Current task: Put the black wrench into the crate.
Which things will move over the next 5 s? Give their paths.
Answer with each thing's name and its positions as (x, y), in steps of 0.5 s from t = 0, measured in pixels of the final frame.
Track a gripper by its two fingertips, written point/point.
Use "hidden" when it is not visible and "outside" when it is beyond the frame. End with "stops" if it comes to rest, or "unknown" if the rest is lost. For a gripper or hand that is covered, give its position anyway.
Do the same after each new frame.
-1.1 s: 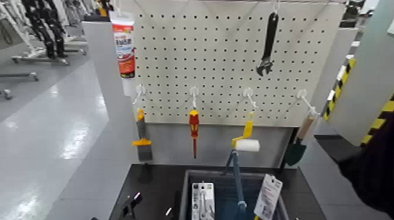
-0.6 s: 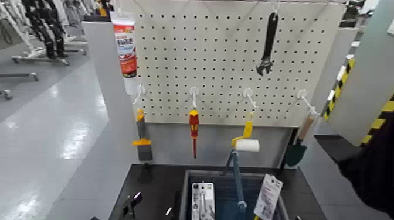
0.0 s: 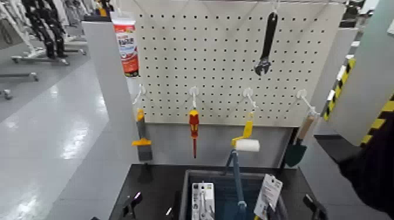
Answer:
black adjustable wrench: (267, 45) (267, 45) (268, 45) (267, 45) (267, 45) (267, 45) (267, 45) (268, 45) (270, 44) (272, 39) (278, 22)
robot's left gripper: (142, 197)/(172, 212) (143, 196)/(173, 212) (145, 195)/(175, 211) (146, 194)/(176, 210) (148, 193)/(177, 209) stops
robot's right gripper: (270, 209)/(306, 199) (275, 169)/(308, 160) (278, 128)/(309, 119) (278, 102)/(307, 92) (273, 84)/(298, 73) (270, 67)/(292, 56) (261, 60)/(277, 50) (256, 53)/(262, 49) (258, 50)/(259, 49) (259, 47)/(260, 47) (266, 24)/(267, 24)

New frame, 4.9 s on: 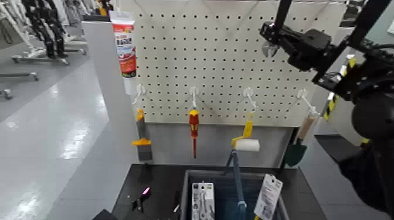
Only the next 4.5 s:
black adjustable wrench: (278, 23) (280, 15) (275, 63) (270, 109) (266, 145) (263, 173) hidden hidden hidden hidden
robot's right gripper: (265, 29)/(266, 28) (267, 15)/(268, 14) (259, 66)/(260, 65) (263, 120)/(263, 120) (258, 154)/(259, 154) (253, 178)/(253, 177) (248, 187)/(256, 184) (247, 190)/(267, 184) (249, 188)/(272, 180) (257, 199)/(287, 189)

